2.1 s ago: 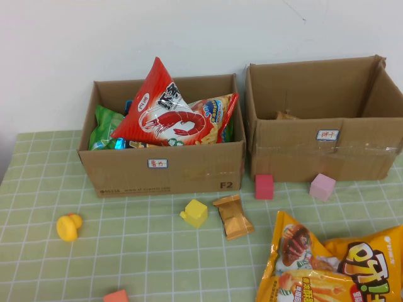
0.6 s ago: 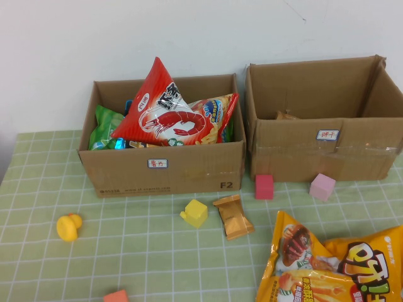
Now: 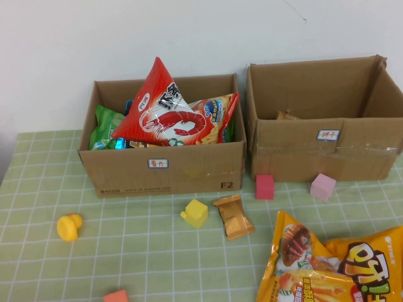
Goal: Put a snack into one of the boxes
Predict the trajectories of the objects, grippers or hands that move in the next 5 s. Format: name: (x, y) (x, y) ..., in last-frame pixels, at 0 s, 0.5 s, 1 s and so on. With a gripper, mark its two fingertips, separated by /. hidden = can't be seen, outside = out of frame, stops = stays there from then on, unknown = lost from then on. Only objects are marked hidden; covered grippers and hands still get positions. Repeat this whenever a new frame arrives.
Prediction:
large yellow chip bag: (337, 277) (337, 277) (337, 277) (337, 277) (335, 276) (329, 248) (304, 176) (212, 91) (158, 41) (147, 42) (142, 52)
robot's right gripper: outside outside outside (345, 277)/(346, 250) (309, 295)/(316, 256) (315, 268)/(319, 254) (283, 159)/(288, 148) (190, 82)/(196, 71) outside outside (155, 34)/(163, 31)

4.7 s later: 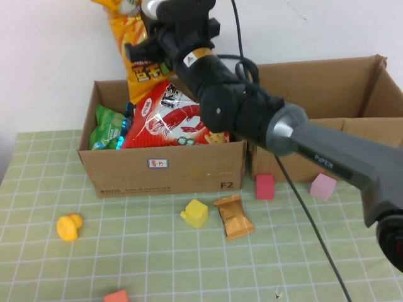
large yellow chip bag: (142, 43) (142, 58) (141, 74) (135, 81) (131, 79) (129, 82) (125, 91) (122, 101) (119, 102) stops
red shrimp cracker bag: (175, 118) (179, 118) (183, 117) (184, 118) stops
robot's right gripper: (147, 12)/(156, 10) (161, 53)/(167, 51) (160, 95)/(161, 95) (152, 106)/(164, 101) (145, 104)/(174, 98) (152, 101)/(154, 100) (128, 94)/(128, 94) (138, 127)/(138, 127) (125, 121)/(141, 126) (136, 86)/(137, 87) (234, 44)/(234, 44)

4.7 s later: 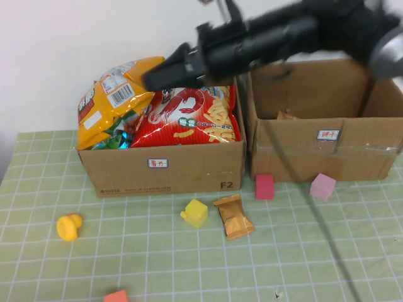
robot's left gripper: outside outside outside outside outside outside outside outside outside (3, 272)/(3, 272) (83, 208)/(83, 208)
robot's right gripper: (152, 80)/(152, 79) outside outside outside outside outside outside stops

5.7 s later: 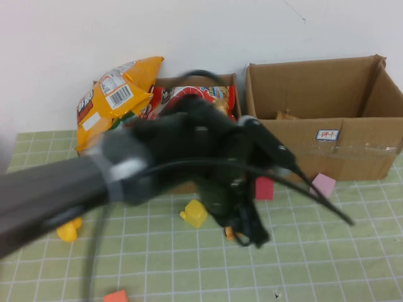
small gold snack packet: (234, 217) (234, 217) (234, 217) (231, 217) (252, 205) (285, 152) (314, 52) (286, 87) (293, 116) hidden hidden
robot's left gripper: (238, 217)/(238, 217) (233, 217)/(269, 234) (231, 217)/(266, 218) (228, 227)/(256, 229) (236, 226)/(243, 228) (308, 150)/(314, 155) (309, 65)/(317, 66) (271, 86)/(295, 86) (230, 38)/(237, 41) (300, 87)/(301, 87) (186, 225)/(186, 225)

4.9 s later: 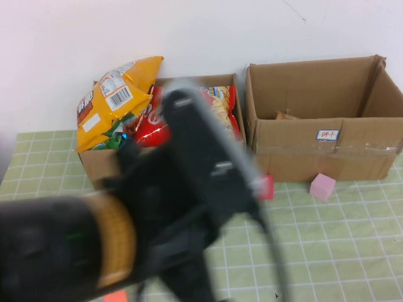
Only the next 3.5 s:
robot's left gripper: (222, 211)/(222, 211) (128, 265)/(128, 265) (74, 247)/(74, 247) outside outside outside stops

